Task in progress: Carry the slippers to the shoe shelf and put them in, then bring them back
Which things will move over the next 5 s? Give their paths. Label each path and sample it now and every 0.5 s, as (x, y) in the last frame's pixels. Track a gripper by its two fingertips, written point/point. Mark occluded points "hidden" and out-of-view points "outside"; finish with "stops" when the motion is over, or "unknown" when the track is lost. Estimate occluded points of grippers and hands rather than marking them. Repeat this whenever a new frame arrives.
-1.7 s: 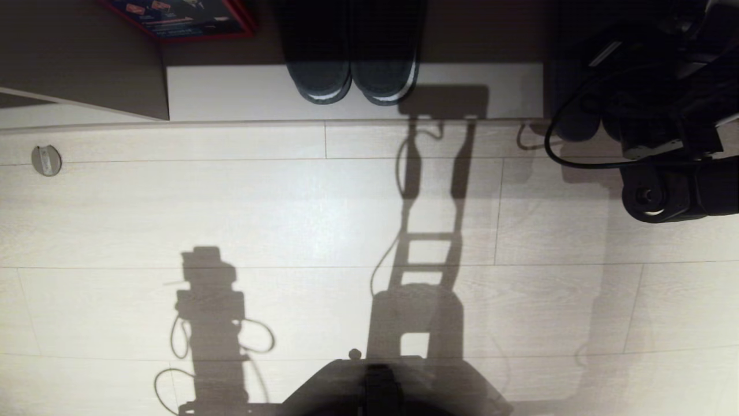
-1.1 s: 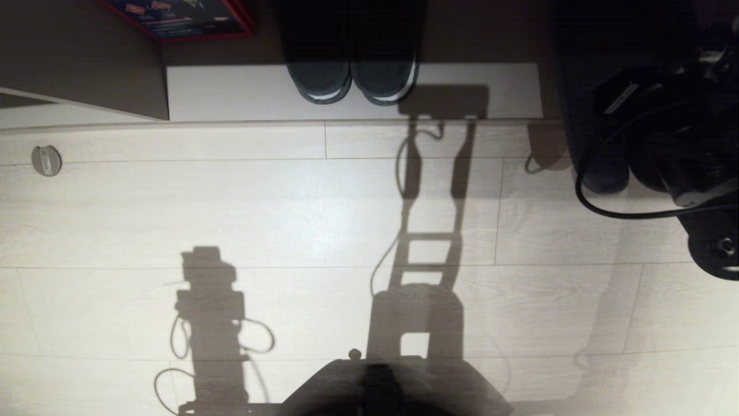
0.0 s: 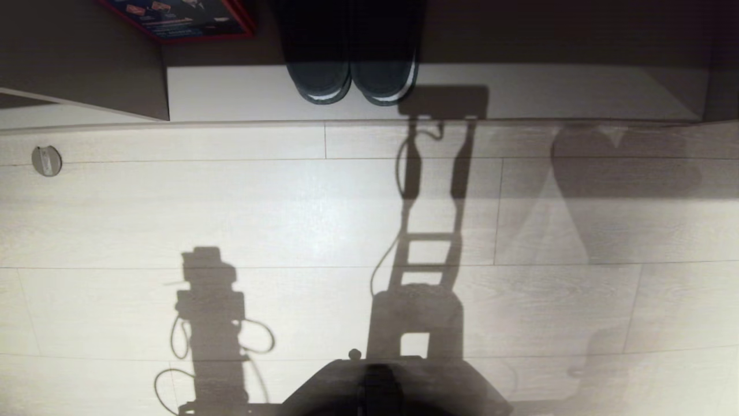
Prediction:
dark grey slipper: hidden (705, 399) (681, 407) stops
dark grey slipper: hidden (734, 358) (729, 381) stops

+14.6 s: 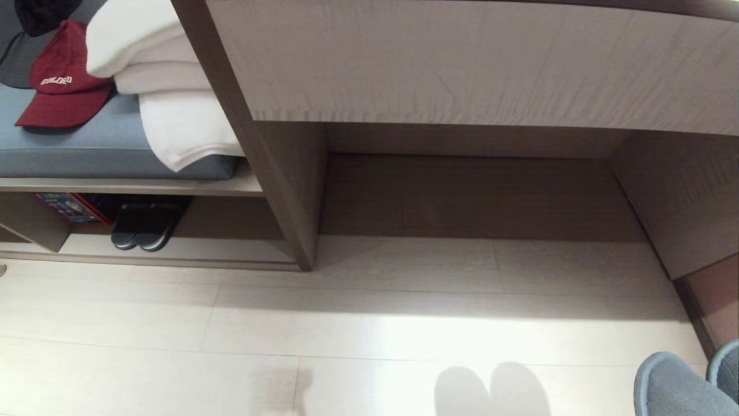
dark grey slipper: (686, 407) (686, 407) (686, 407) (686, 407) (686, 407) (686, 407) (686, 407) (686, 406) (690, 403) (714, 380) (677, 258)
dark grey slipper: (731, 385) (731, 385) (731, 385) (731, 385) (731, 385) (731, 385) (731, 385) (731, 385) (732, 378) (736, 323) (718, 209)
robot's right gripper: outside outside outside outside outside outside outside outside outside outside (696, 212)/(699, 211)

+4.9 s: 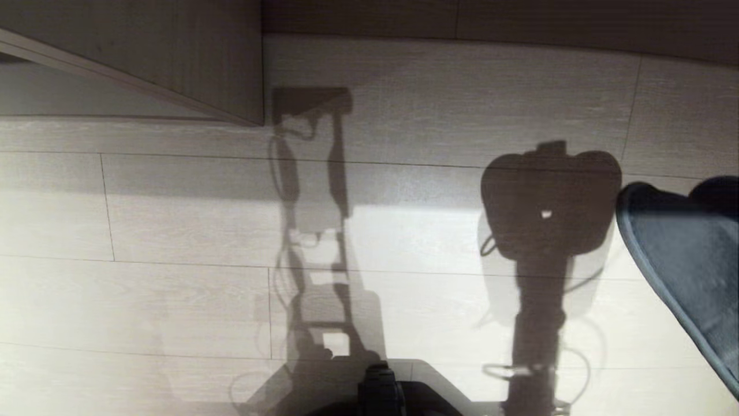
dark grey slipper: (696, 287) (623, 179) (567, 161) (537, 172) (529, 177) (531, 177) stops
dark grey slipper: (730, 225) (686, 163) (631, 159) (607, 169) (609, 174) stops
robot's right gripper: (735, 261)/(738, 260) (637, 126)/(640, 126) (589, 130)/(591, 130) (553, 159)/(582, 159) (544, 171)/(588, 170) (552, 171)/(606, 170) (549, 204)/(607, 200) (586, 183)/(625, 180) (704, 142)/(707, 142) (689, 150)/(691, 150) (658, 142)/(660, 142)

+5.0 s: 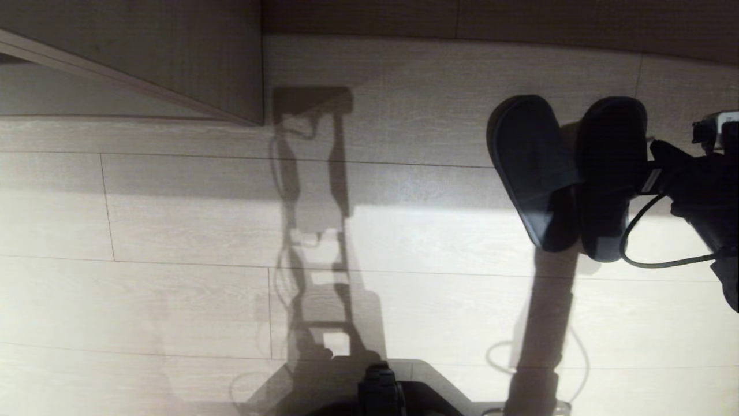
robot's right gripper: (658, 142)/(660, 142) (573, 140)/(575, 140) (511, 155)/(513, 155) (517, 130)/(519, 129) (530, 123)/(532, 123) (508, 146)/(510, 145) (514, 164)/(515, 163) (532, 169)/(533, 169) (552, 170)/(554, 169) (555, 169)/(557, 169) (571, 171)/(573, 170)

